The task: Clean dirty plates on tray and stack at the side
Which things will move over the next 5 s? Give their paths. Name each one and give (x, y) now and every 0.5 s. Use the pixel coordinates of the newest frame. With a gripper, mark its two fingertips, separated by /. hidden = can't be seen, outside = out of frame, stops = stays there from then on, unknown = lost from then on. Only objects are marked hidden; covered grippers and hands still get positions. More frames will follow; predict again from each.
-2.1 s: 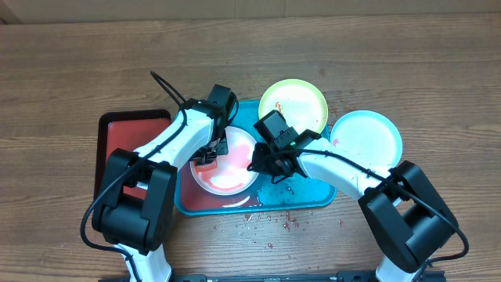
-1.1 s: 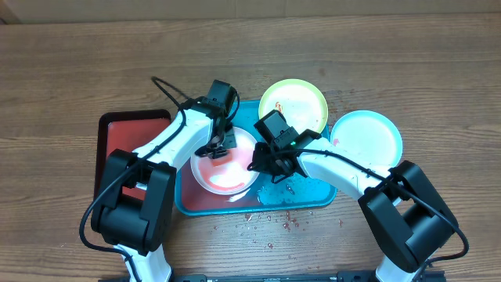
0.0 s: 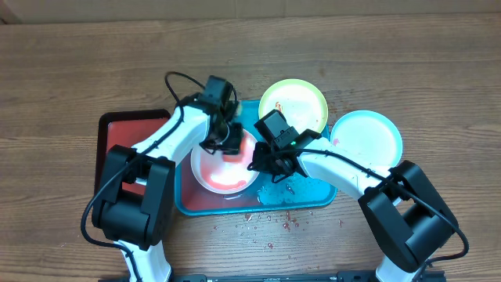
white plate: (225, 160) (225, 161) (216, 164) (228, 174) (261, 159) (272, 139) (274, 132) (263, 149) (322, 122) (365, 132) (367, 143)
pink sponge with dark scouring pad: (233, 150) (208, 127) (206, 123) stops
robot's left gripper: (232, 145)/(232, 145) (210, 118)/(210, 118) (208, 114)/(208, 114) stops
robot's right gripper: (261, 165)/(262, 165) (261, 166)/(261, 166) (249, 173)/(253, 173) (264, 174)/(264, 174) (303, 161)/(303, 161) (313, 149)/(313, 149) (315, 143)/(315, 143) (301, 163)/(301, 163) (357, 136)/(357, 136) (400, 155)/(400, 155) (382, 148)/(396, 163)

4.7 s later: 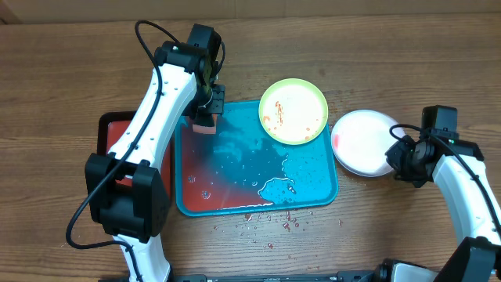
yellow-green plate: (294, 111) (294, 111) (294, 111) (283, 121) (271, 132) (257, 150) (244, 161) (238, 148) stops
pink sponge with dark scouring pad: (204, 123) (207, 121) (207, 121) (208, 121) (209, 121) (209, 121) (209, 121) (209, 125) (209, 143) (212, 147) (214, 151)
robot's left gripper: (207, 113)/(207, 114) (209, 111)/(209, 111) (209, 112)/(210, 112) (211, 111)/(212, 111) (211, 112)/(211, 112) (211, 112)/(212, 112) (212, 111)/(212, 111) (212, 111)/(212, 111) (214, 139)/(214, 139) (233, 144)/(233, 144) (227, 150)/(227, 150)
robot's right gripper: (392, 161)/(397, 166) (361, 132)/(376, 145) (318, 136)/(332, 145) (308, 136)/(315, 142) (293, 154)/(293, 155) (269, 148)/(283, 151) (264, 145)/(275, 144) (274, 154)/(274, 154) stops

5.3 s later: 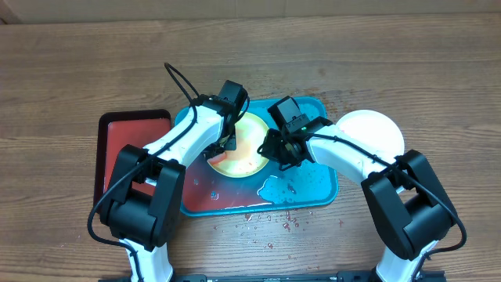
yellow-green plate: (238, 145) (237, 147) (237, 149) (238, 146) (239, 143) (239, 142) (236, 146) (233, 152) (231, 153) (230, 153) (239, 156)
pink sponge with dark scouring pad: (215, 154) (226, 147) (229, 144) (244, 154) (241, 161) (227, 147) (236, 149) (246, 160) (229, 159) (207, 154) (211, 137)
robot's left gripper: (211, 146)/(211, 146) (247, 143)/(247, 143) (211, 135)/(211, 135) (253, 155)/(253, 155) (251, 160)/(251, 160) (211, 137)/(211, 137) (251, 133)/(251, 133) (258, 161)/(258, 161) (222, 151)/(222, 151) (195, 149)/(196, 149) (202, 117)/(202, 117)
robot's right gripper: (272, 154)/(272, 154) (273, 158)/(274, 158) (268, 160)/(268, 160) (268, 157)/(268, 157) (274, 152)/(274, 152) (270, 155)/(270, 155) (269, 157)/(269, 157) (266, 160)/(266, 160) (265, 159)/(265, 159) (264, 160)/(264, 160) (268, 162)/(268, 162)

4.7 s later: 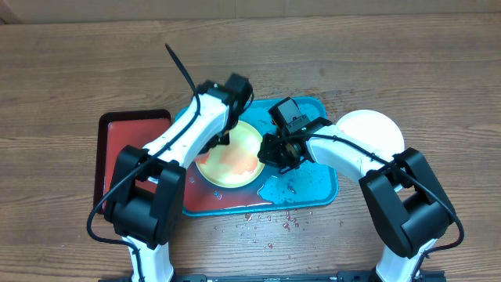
yellow-green plate: (230, 154) (245, 158) (285, 155) (294, 140) (303, 127) (312, 124) (337, 118) (362, 129) (369, 141) stops
pink sponge with dark scouring pad: (206, 151) (214, 128) (222, 128) (222, 139) (222, 142) (222, 142) (222, 142) (221, 142) (207, 141) (185, 145) (165, 152)
robot's left gripper: (194, 141)/(194, 141) (212, 118)/(212, 118) (220, 119)/(220, 119) (220, 131)/(220, 131) (220, 133)/(220, 133) (220, 133)/(220, 133) (220, 133)/(220, 133) (220, 133)/(220, 133) (210, 136)/(210, 136) (167, 128)/(168, 128) (136, 146)/(138, 145)
robot's right gripper: (265, 160)/(265, 160) (282, 164)/(282, 164) (321, 160)/(321, 160) (334, 151)/(334, 151) (343, 140)/(343, 140) (343, 143)/(343, 143) (369, 145)/(369, 145) (401, 146)/(401, 146) (378, 153)/(400, 170) (360, 136)/(390, 155) (329, 135)/(362, 147)

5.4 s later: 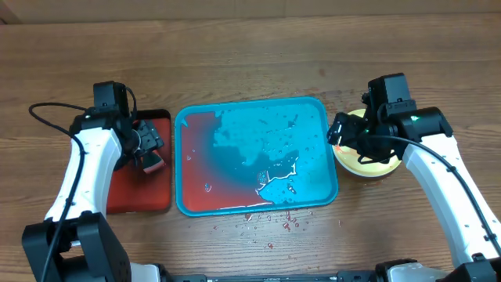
robot's left gripper: (127, 158)/(154, 143) (151, 103)/(179, 79) (125, 109)/(160, 85) (119, 110)/(154, 86) stops
robot's right gripper: (329, 136)/(362, 148) (352, 110)/(396, 118) (435, 162)/(491, 152) (436, 159)/(493, 153) outside (448, 98)/outside (465, 147)/outside (415, 158)/(463, 145) (397, 162)/(441, 150) (374, 155)/(414, 147) (355, 159)/(392, 158)

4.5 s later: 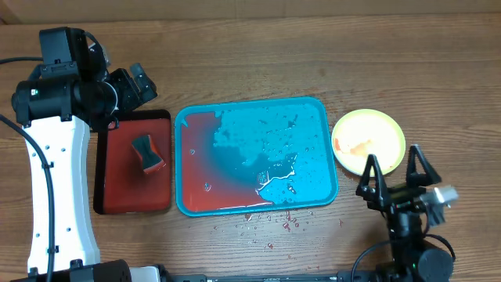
robot's left gripper: (117, 110)/(153, 86) (117, 110)/(153, 86) (117, 110)/(153, 86) (117, 110)/(153, 86) (57, 141)/(111, 121) (112, 136)/(164, 146) (131, 152)/(178, 162) (138, 159)/(181, 168) stops
robot's right gripper: (372, 155)/(412, 147) (355, 159)/(392, 158) stops

